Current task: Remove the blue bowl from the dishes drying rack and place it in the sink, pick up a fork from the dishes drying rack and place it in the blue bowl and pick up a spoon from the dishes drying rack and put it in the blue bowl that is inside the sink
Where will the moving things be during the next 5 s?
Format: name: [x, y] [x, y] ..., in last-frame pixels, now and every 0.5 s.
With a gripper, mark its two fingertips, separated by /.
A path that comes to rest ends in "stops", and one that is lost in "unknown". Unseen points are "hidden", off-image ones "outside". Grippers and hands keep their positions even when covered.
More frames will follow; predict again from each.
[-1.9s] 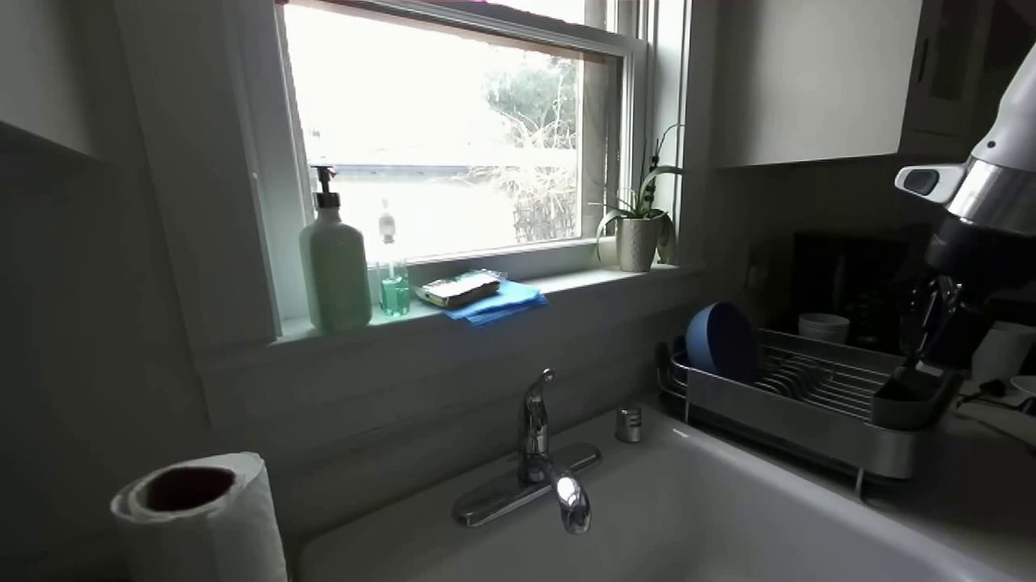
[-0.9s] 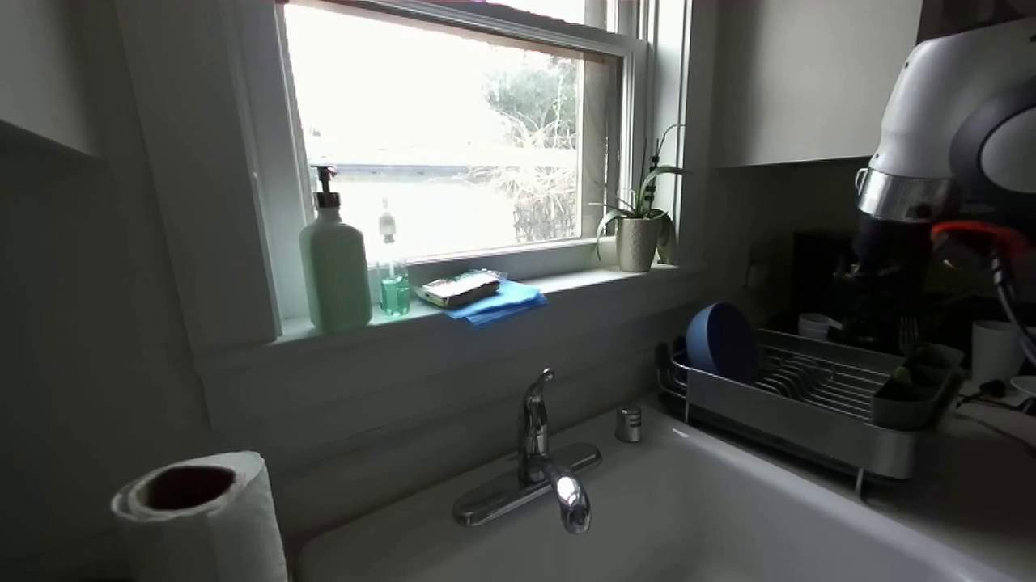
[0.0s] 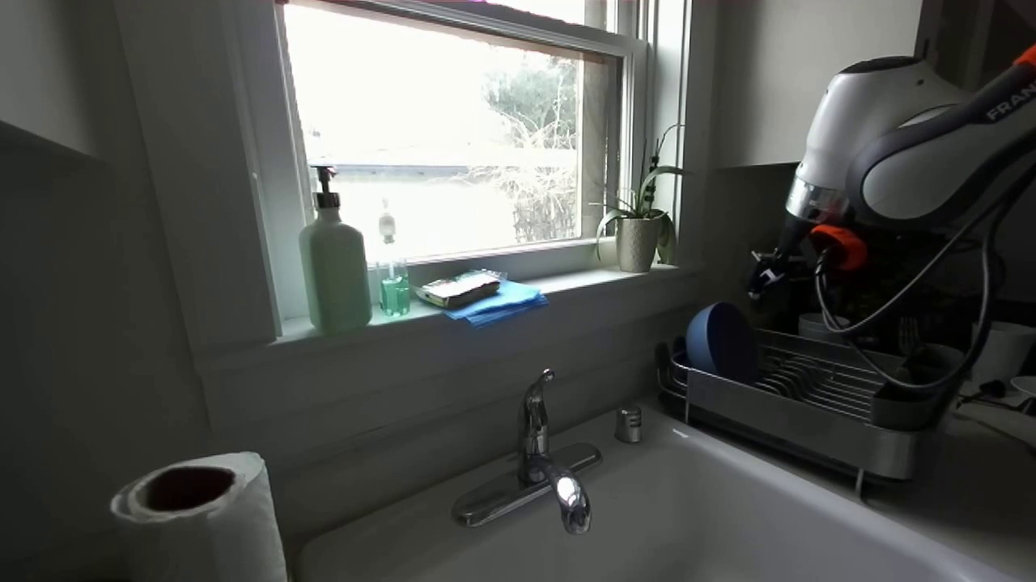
blue bowl: [722, 344] [722, 344] [722, 344] [722, 344] [723, 344] [735, 337] [737, 315] [721, 314] [711, 322] [705, 331] [676, 375]
gripper: [812, 305]/[757, 309] [796, 307]/[740, 306] [752, 315]/[702, 311] [723, 326]/[680, 317] [698, 325]/[681, 320] [693, 320]/[691, 319] [695, 304]/[693, 304] [677, 294]/[675, 294] [661, 316]/[659, 316] [661, 318]/[659, 318] [621, 353]/[619, 353]

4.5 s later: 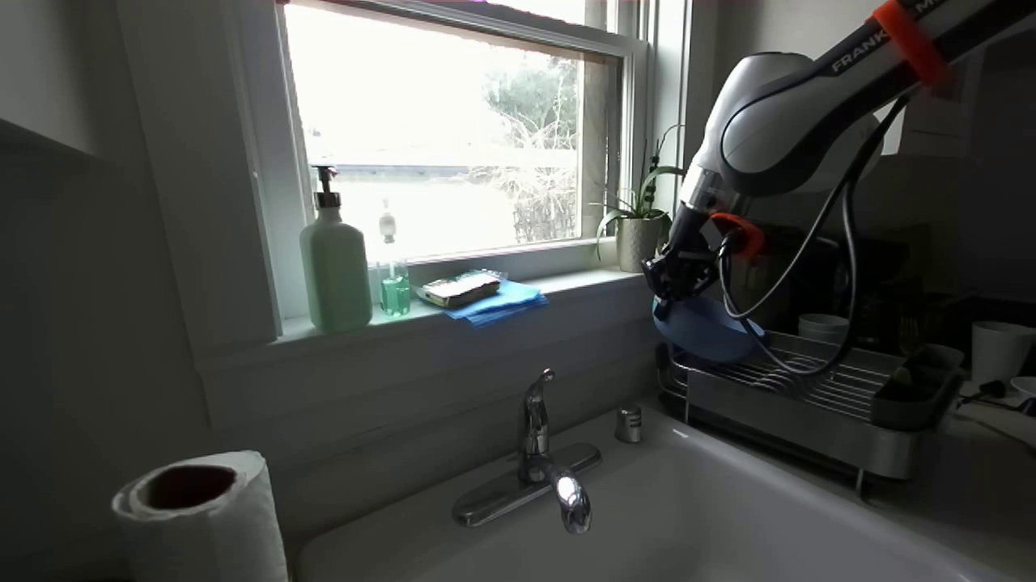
blue bowl: [707, 328] [678, 372] [673, 419] [678, 454] [679, 501] [685, 553] [691, 559] hidden hidden hidden hidden
gripper: [662, 318]/[660, 318] [623, 349]/[621, 349] [632, 418]/[630, 418] [635, 432]/[632, 432] [626, 511]/[623, 512] [638, 570]/[636, 571] [654, 580]/outside outside outside outside outside

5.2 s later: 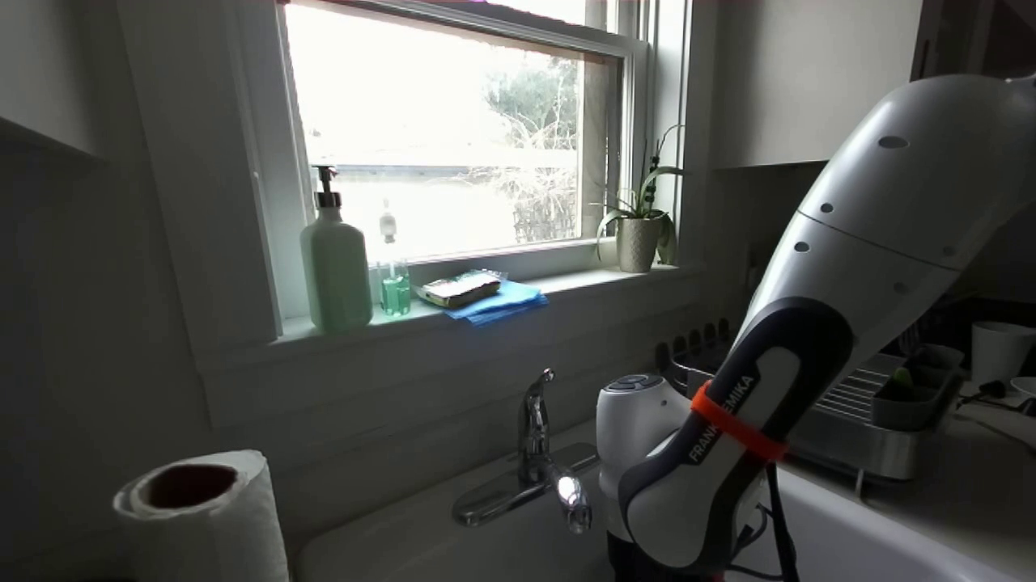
gripper: outside [664, 566]/outside [704, 499]/[667, 528] [777, 425]/[745, 453] [786, 414]/[753, 441] [804, 378]/[785, 408] [875, 339]/[867, 366] [937, 316]/[925, 346] [942, 311]/[919, 341] [926, 310]/[898, 337] [914, 333]/[900, 346]

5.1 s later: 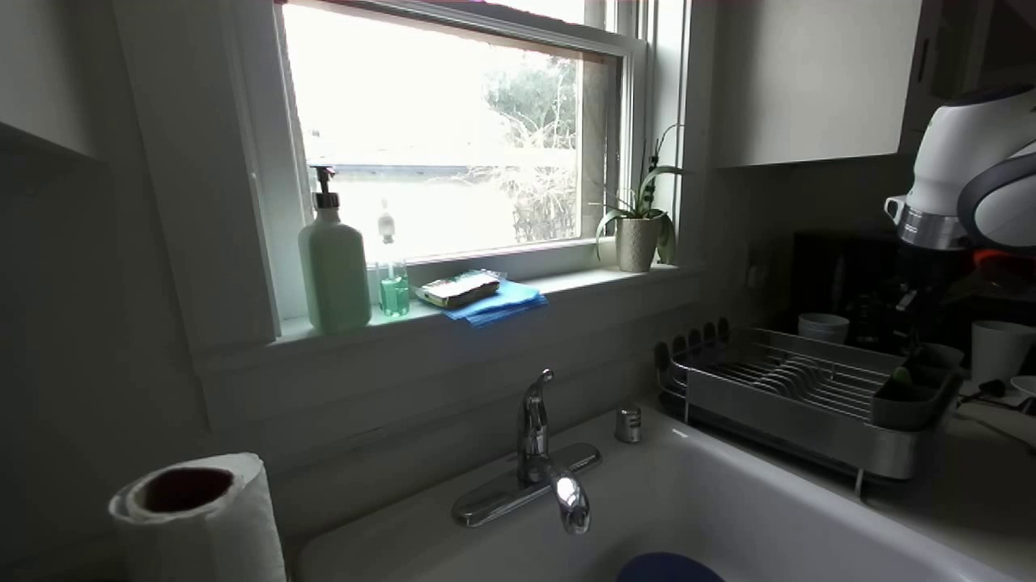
metal fork: [908, 354] [908, 353] [905, 344] [890, 292] [851, 269] [778, 292] [739, 350] [726, 400] [718, 448] [711, 525] [701, 563]
gripper: [912, 334]/[900, 345] [908, 337]/[906, 339] [908, 317]/[907, 319] [903, 261]/[901, 263] [857, 226]/[855, 228] [778, 262]/[777, 264] [739, 320]/[740, 322] [737, 342]/[738, 344] [720, 412]/[721, 415] [713, 496]/[715, 500] [699, 533]/[700, 536]

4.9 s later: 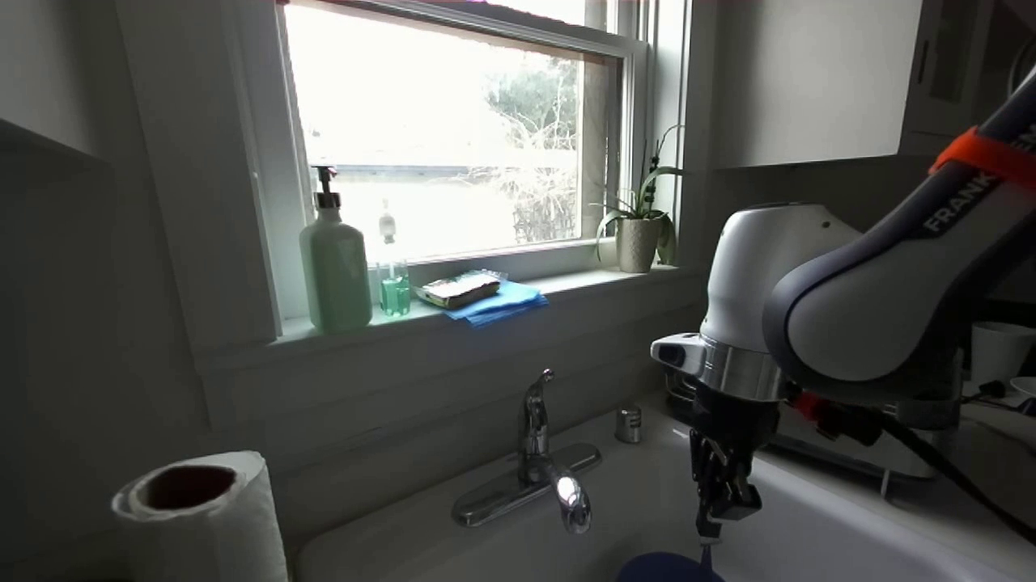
metal fork: [707, 558] [683, 576] [669, 578] [665, 580] [667, 580] hidden hidden hidden hidden hidden hidden
gripper: [704, 529]/[706, 532] [682, 543]/[683, 546] [666, 551]/[667, 554] [662, 552]/[667, 566] [663, 560]/[664, 565] [661, 543]/[673, 577] [660, 528]/[678, 580] [665, 490]/[681, 535] [724, 377]/[735, 411] [845, 308]/[854, 338] [887, 307]/[891, 335]

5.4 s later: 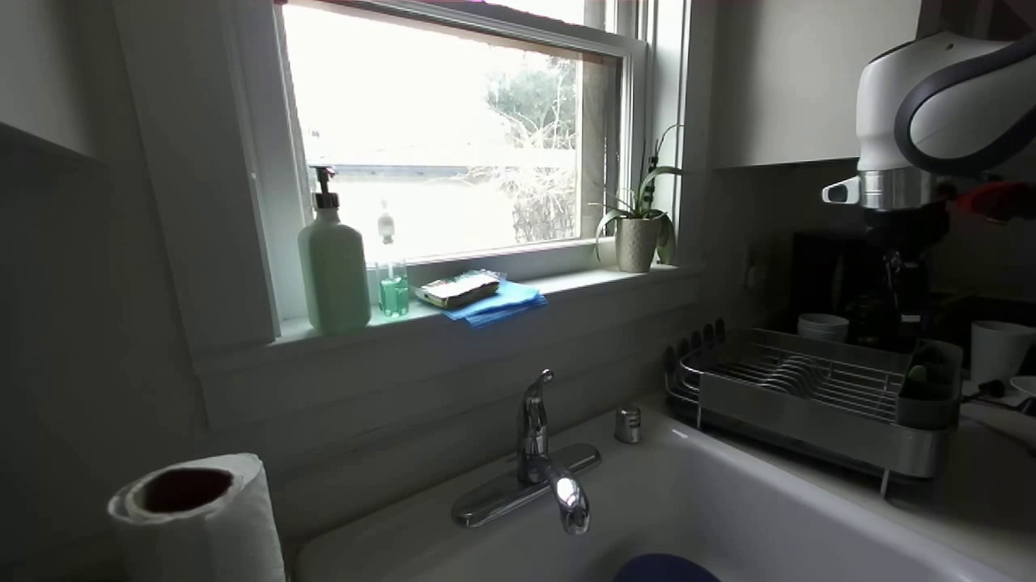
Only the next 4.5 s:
metal spoon: hidden hidden hidden [923, 367] [925, 361] [926, 353] [923, 318] [880, 283] [821, 263] [797, 338]
gripper: [900, 308]/[910, 335] [947, 309]/[955, 337] [933, 323]/[934, 352] [928, 349]/[929, 369] [932, 349]/[932, 352] [932, 341]/[932, 342] [938, 298]/[938, 299] [908, 235]/[908, 237] [839, 235]/[840, 237] [823, 299]/[825, 300]

